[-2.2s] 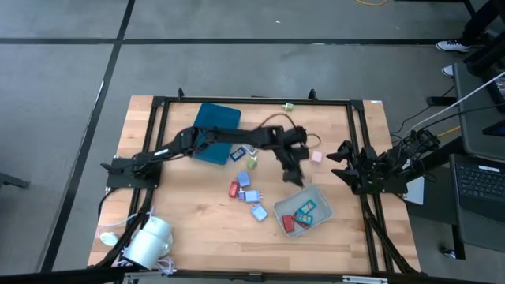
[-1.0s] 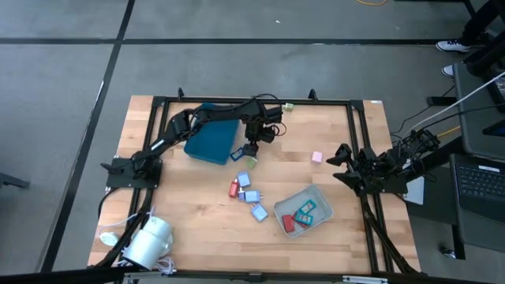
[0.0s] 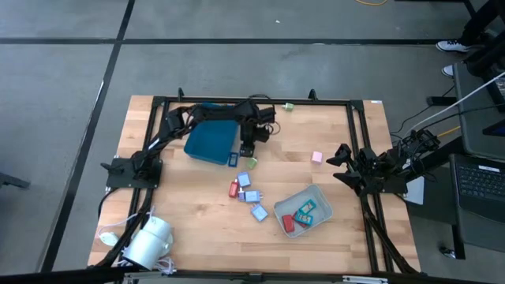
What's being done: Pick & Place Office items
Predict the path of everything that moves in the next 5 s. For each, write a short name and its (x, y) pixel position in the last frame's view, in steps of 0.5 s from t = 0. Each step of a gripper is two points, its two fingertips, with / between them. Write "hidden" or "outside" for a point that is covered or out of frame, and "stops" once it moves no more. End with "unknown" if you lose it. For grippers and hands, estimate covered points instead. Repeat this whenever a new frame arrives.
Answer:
gray card reader: hidden (273, 153) (297, 183) (301, 207) (297, 215) (288, 210) stops
robot's left gripper: (250, 147)/(250, 152) (281, 151)/(279, 155) (304, 180)/(301, 184) (309, 201)/(306, 206) (304, 212)/(302, 216) (307, 209)/(302, 217) (311, 177)/(309, 185) (261, 139)/(265, 148) (247, 137)/(250, 145) (239, 137)/(242, 145) (277, 108)/(282, 115)
robot's right gripper: (333, 175)/(326, 161) (334, 173)/(327, 160) (393, 193)/(377, 177) (399, 199)/(384, 183) (399, 199)/(384, 183) (399, 199)/(384, 183) (400, 199)/(384, 184) (400, 199)/(384, 184) (401, 199)/(384, 184) (402, 200)/(385, 185) (388, 169)/(371, 152)

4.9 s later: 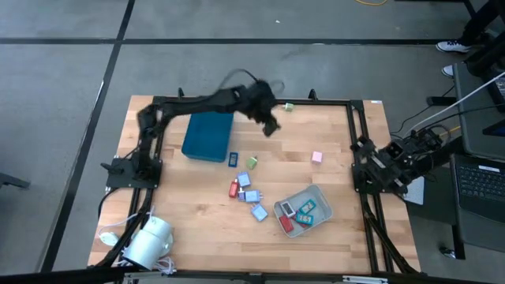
robot's left gripper: (276, 120)/(280, 127) (268, 100)/(273, 109) (251, 105)/(258, 116) (234, 99)/(242, 111) (230, 118)/(237, 126) (226, 134)/(234, 139) (235, 151)/(242, 153) (234, 161)/(242, 163) (233, 154)/(244, 156) (230, 155)/(241, 156) (236, 162)/(247, 162)
robot's right gripper: (380, 170)/(364, 155) (332, 133)/(331, 118) (295, 122)/(302, 110) (300, 114)/(303, 106) (300, 109)/(307, 100) (306, 99)/(317, 94) (304, 100)/(314, 96) (301, 101)/(310, 96) (301, 98)/(310, 92) stops

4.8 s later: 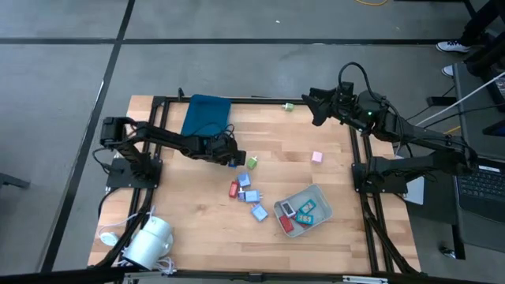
dark blue card reader: (233, 159) (236, 163) (234, 170) (225, 173) (223, 172) (223, 172) hidden hidden hidden (282, 157) (305, 189)
robot's left gripper: (232, 159)/(243, 159) (234, 164)/(245, 165) (230, 173)/(241, 173) (226, 170)/(237, 170) (220, 169)/(230, 174) (221, 170)/(230, 177) (220, 173)/(229, 180) (222, 175)/(227, 178) (234, 171)/(239, 174) (274, 157)/(276, 161) (307, 188)/(305, 193)
robot's right gripper: (302, 96)/(310, 90) (302, 98)/(310, 91) (302, 96)/(311, 90) (303, 95)/(312, 89) (303, 94)/(312, 89) (304, 93)/(312, 88) (304, 92)/(313, 86) (304, 92)/(312, 86) (304, 91)/(311, 85) (305, 86)/(313, 80) (309, 80)/(318, 74)

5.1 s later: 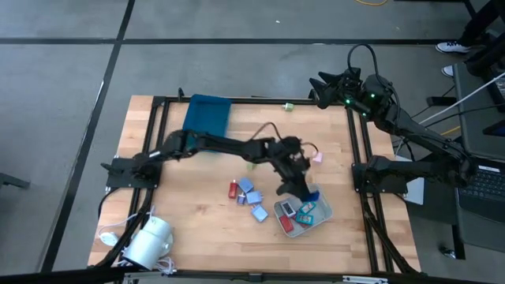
dark blue card reader: (311, 196) (301, 219) (301, 225) stops
robot's left gripper: (309, 196)/(307, 201) (300, 218)/(296, 222) (311, 195)/(307, 201) (305, 98)/(301, 103) (236, 30)/(238, 42) (182, 37)/(194, 48) (198, 53)/(207, 62) (204, 58)/(213, 65) stops
robot's right gripper: (309, 79)/(318, 73) (309, 81)/(318, 76) (315, 70)/(324, 66) (315, 71)/(326, 63) (296, 100)/(303, 90) (292, 88)/(297, 76) (290, 102)/(295, 91) (291, 108)/(295, 98) (287, 110)/(293, 101) (289, 112)/(296, 103) (286, 117)/(292, 109)

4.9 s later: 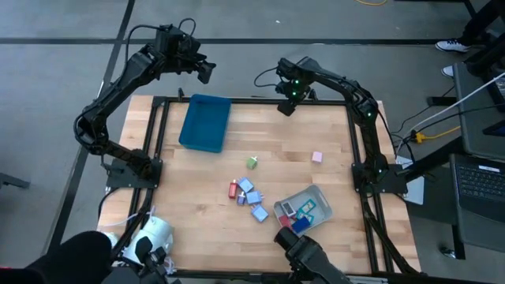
gray card reader: (288, 208) (288, 208) (288, 208) (288, 208) (286, 211) (282, 217) (279, 224) stops
dark blue card reader: (301, 225) (301, 225) (301, 225) (301, 225) (299, 226) (295, 232) (292, 238) stops
gray bin: (303, 211) (303, 211) (303, 211) (303, 211) (301, 213) (297, 220) (294, 227) stops
pale green charger plug: hidden hidden (289, 106) (287, 107) (284, 122) (285, 155) (290, 187) (291, 194) (292, 196) stops
red card reader: (286, 223) (286, 223) (286, 223) hidden (283, 228) (280, 232) (276, 239) stops
robot's left gripper: (206, 57)/(215, 65) (208, 59)/(216, 66) (208, 59)/(216, 66) (208, 59)/(217, 66) (208, 59)/(217, 66) (208, 59)/(216, 66) (211, 60)/(218, 69) (233, 89)/(238, 96) (257, 102)/(263, 110) (254, 131)/(264, 137) (253, 141)/(263, 146)
robot's right gripper: (287, 116)/(293, 108) (282, 111)/(289, 104) (287, 102)/(287, 102) (290, 101)/(290, 101) (286, 114)/(286, 114) (273, 114)/(273, 114) (274, 101)/(277, 99) (277, 112)/(283, 104) (302, 77)/(311, 70) (315, 99)/(321, 92) (316, 95)/(321, 87)

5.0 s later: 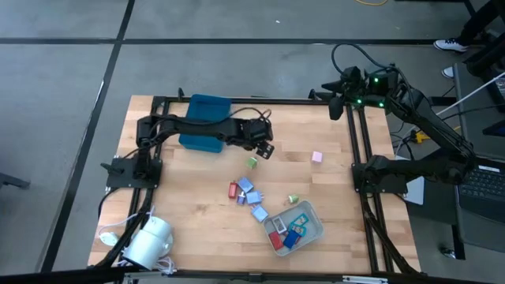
green charger plug: (252, 163) (252, 163) hidden hidden (260, 95) (217, 111) (209, 131) (215, 140) stops
robot's left gripper: (253, 141)/(263, 146) (250, 157)/(260, 163) (248, 163)/(258, 169) (252, 164)/(257, 167) (267, 109)/(272, 112) (213, 112)/(218, 113) (202, 133)/(209, 133) (217, 117)/(225, 121) (220, 138)/(233, 144) (224, 175)/(239, 176) (223, 182)/(238, 183)
robot's right gripper: (316, 95)/(321, 87) (315, 97)/(320, 89) (314, 99)/(319, 90) (314, 97)/(319, 89) (314, 94)/(319, 86) (314, 89)/(319, 82) (303, 86)/(308, 79) (301, 85)/(307, 79) (301, 87)/(306, 80) (298, 95)/(301, 87) (298, 96)/(301, 87)

